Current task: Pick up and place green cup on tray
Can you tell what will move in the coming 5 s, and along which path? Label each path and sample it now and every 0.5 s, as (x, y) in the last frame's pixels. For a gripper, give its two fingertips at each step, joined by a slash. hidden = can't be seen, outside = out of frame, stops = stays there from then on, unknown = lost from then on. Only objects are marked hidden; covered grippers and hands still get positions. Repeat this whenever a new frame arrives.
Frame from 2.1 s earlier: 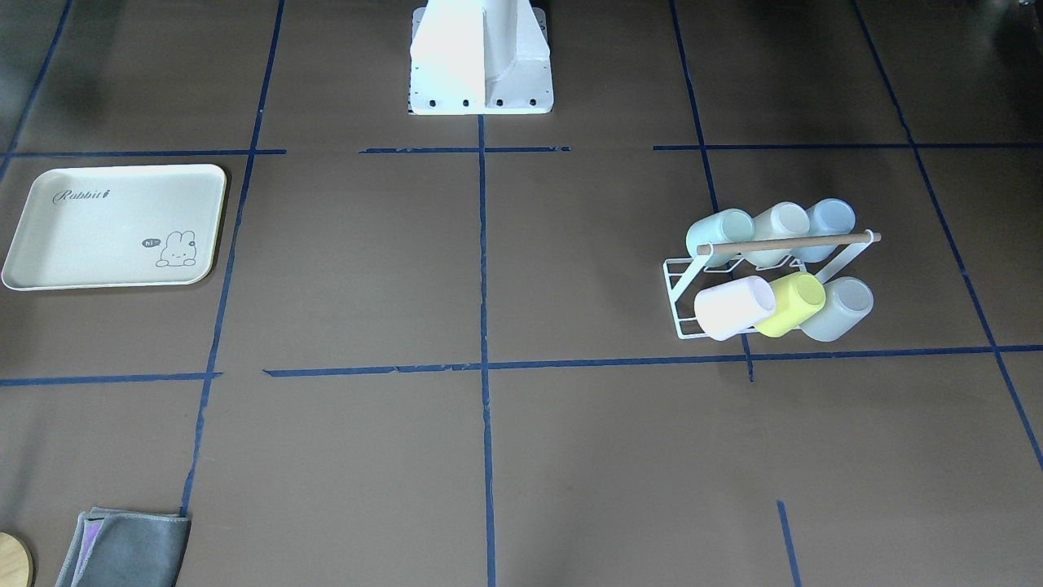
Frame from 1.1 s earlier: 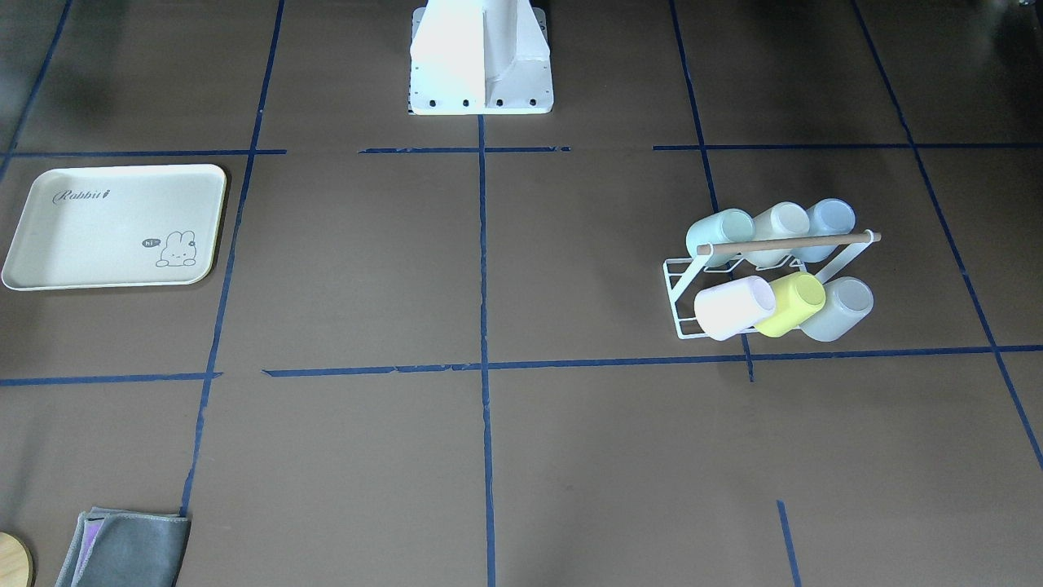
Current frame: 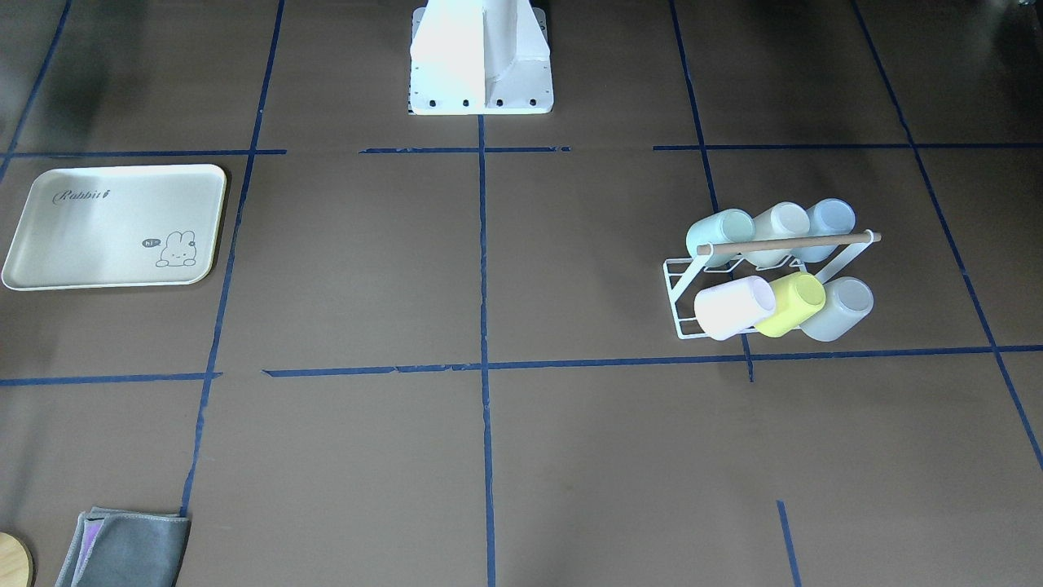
robot's right gripper: outside (19, 224)/outside (46, 230)/outside (58, 231)/(3, 232) (52, 232)/(2, 232) (60, 224)/(19, 226) (53, 225)/(17, 227) (42, 227)/(16, 228) (36, 231)/(22, 231) stops

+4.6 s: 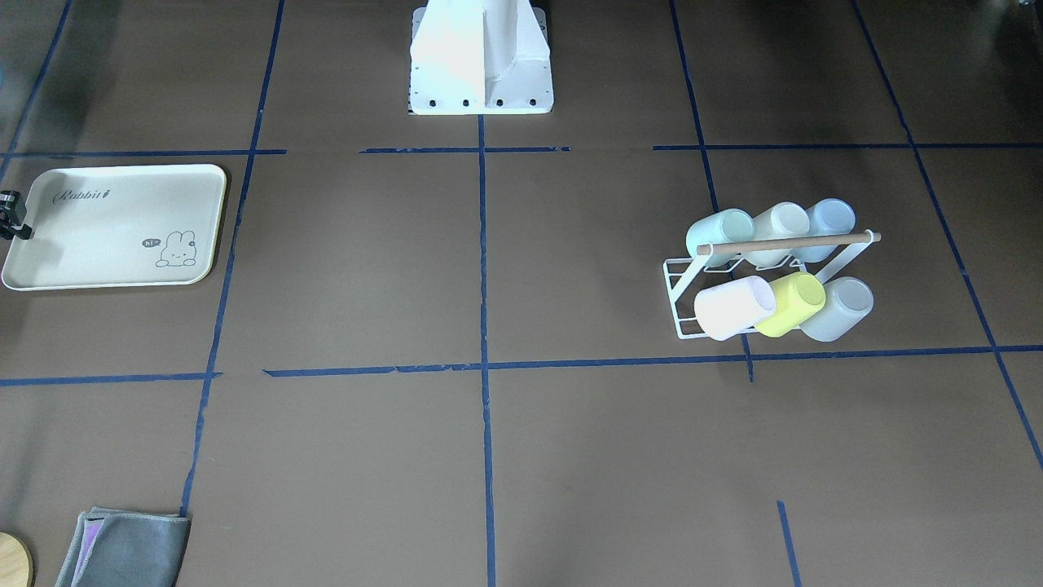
white rabbit tray: (116, 227) (117, 227) (117, 228) (113, 225) (149, 234) (215, 254) (287, 265) (371, 258) (455, 250) (480, 249) (482, 251)
robot's right gripper: (37, 233)/(22, 233) (37, 233)/(25, 233) (34, 232)/(31, 233) (30, 225)/(27, 225) (18, 221)/(16, 222) (83, 258)/(81, 259) (243, 268)/(240, 269) (344, 262)/(341, 262) (378, 250)/(375, 250) (385, 247)/(381, 247) (397, 241)/(361, 249)

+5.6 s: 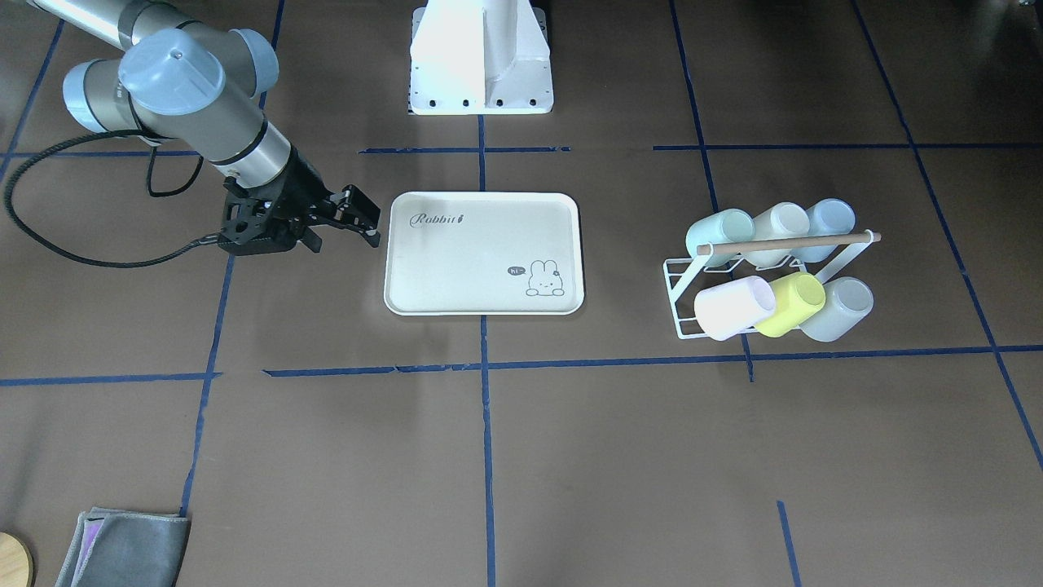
robot's left gripper: outside outside/(992, 166) (996, 166)/(915, 143) (864, 138)/(816, 117) (789, 132)/(772, 114) (738, 148)/(760, 126) (691, 172)/(733, 149) (687, 191)/(732, 165) (687, 206)/(733, 178) (691, 220)/(736, 192) (705, 239)/(749, 210)
robot's right gripper: (372, 240)/(321, 246) (315, 263)/(261, 265) (250, 276)/(192, 282) (231, 283)/(172, 288) (226, 287)/(168, 291) stops

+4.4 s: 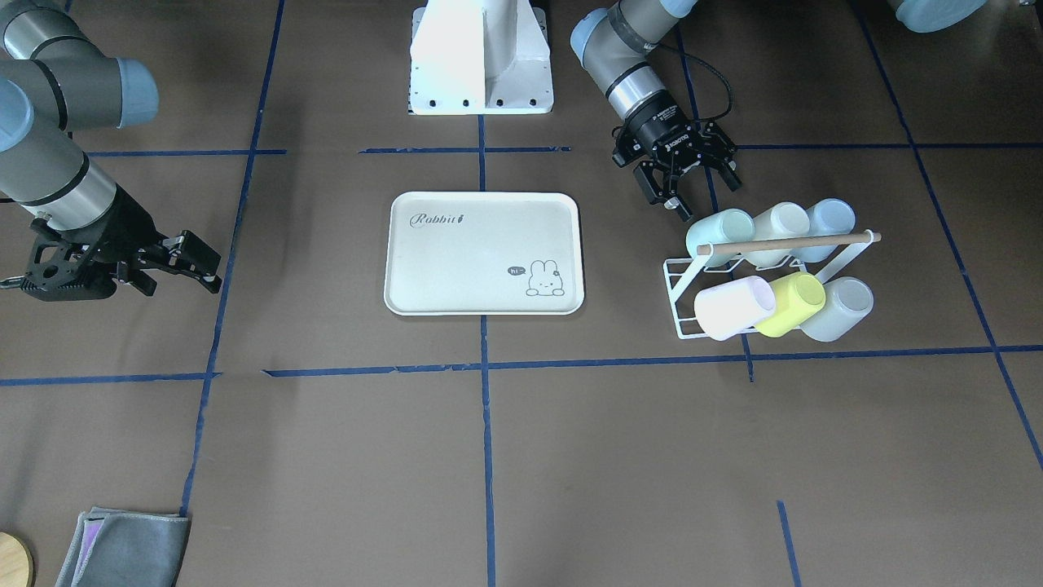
pale green cup: (719, 236) (719, 236) (719, 236) (719, 236) (719, 236) (721, 233) (723, 229) (729, 222) (735, 213) (740, 204) (745, 194)
robot's left gripper: (690, 218)/(736, 190) (703, 236)/(747, 207) (712, 250)/(756, 221) (706, 260)/(750, 231) (699, 264)/(740, 237) (698, 261)/(733, 239) (705, 256)/(738, 235) (712, 252)/(745, 231) (715, 242)/(749, 221) (722, 232)/(757, 211) (733, 210)/(768, 190)

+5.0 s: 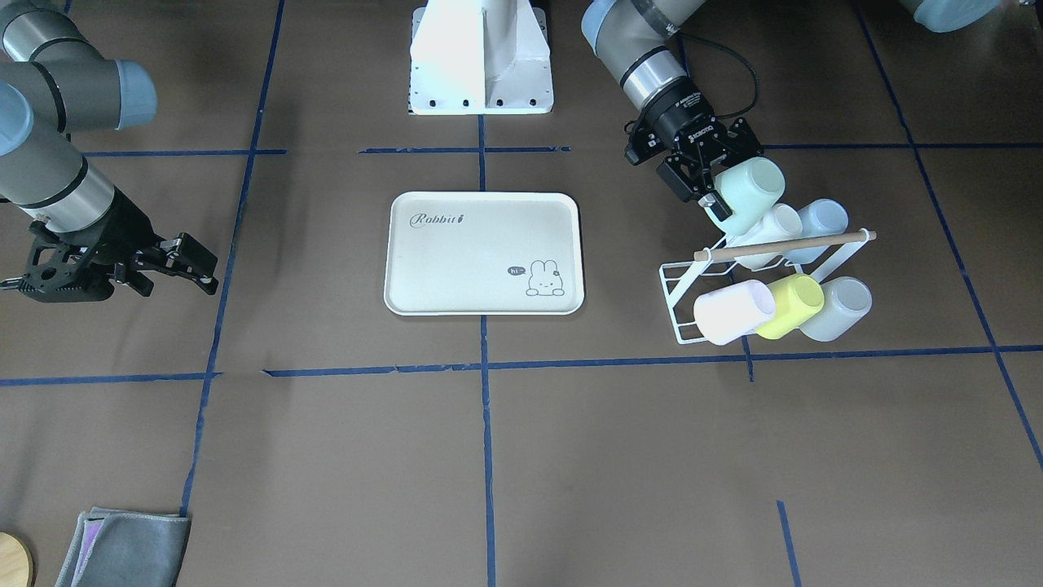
pale green cup: (745, 194) (697, 184) (650, 174) (605, 167) (573, 180) (540, 193) (521, 210) (512, 230) (503, 250) (497, 252) (493, 246)
robot's left gripper: (733, 210)/(768, 190) (717, 183)/(739, 174) (674, 185)/(668, 179) (611, 182)/(583, 174) (546, 201)/(509, 186) (535, 226)/(494, 206) (530, 255)/(490, 233) (512, 270)/(473, 249) (510, 282)/(473, 263) (502, 273)/(467, 253) (501, 270)/(466, 251)
robot's right gripper: (218, 285)/(160, 287) (212, 287)/(154, 289) (202, 292)/(143, 293) (192, 295)/(133, 296) (188, 296)/(129, 297) (166, 296)/(106, 297) (78, 291)/(9, 299) outside outside stops

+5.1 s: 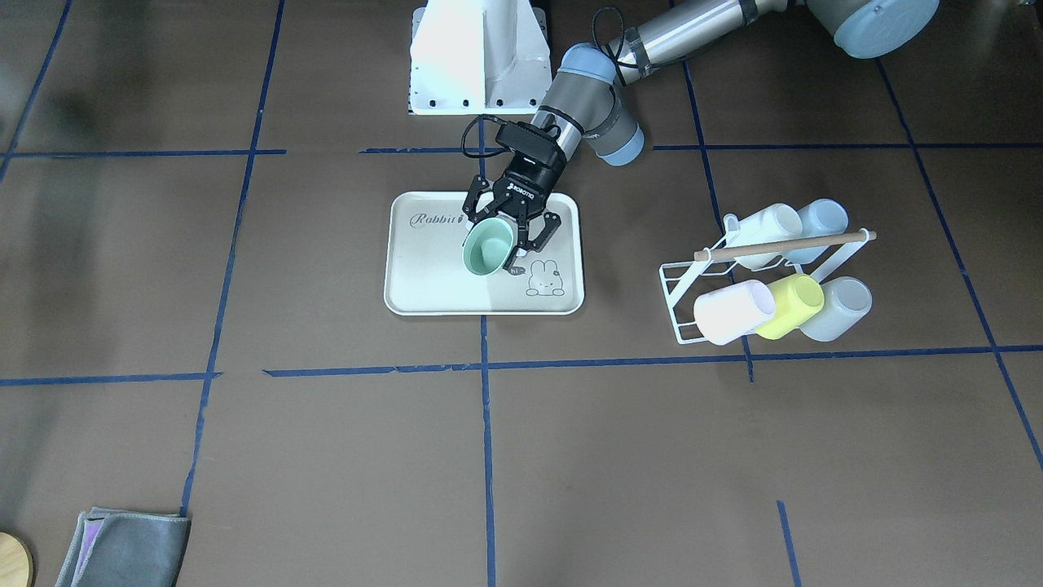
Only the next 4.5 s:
pale green cup: (492, 245) (492, 245) (484, 261) (479, 269) stops
robot's left gripper: (500, 269)/(465, 250) (500, 268)/(465, 249) (501, 267)/(463, 246) (505, 264)/(456, 236) (482, 232)/(430, 203) (502, 216)/(443, 186) (647, 246)/(578, 216) (834, 214)/(755, 193) (975, 193)/(894, 187) outside/(1005, 196)

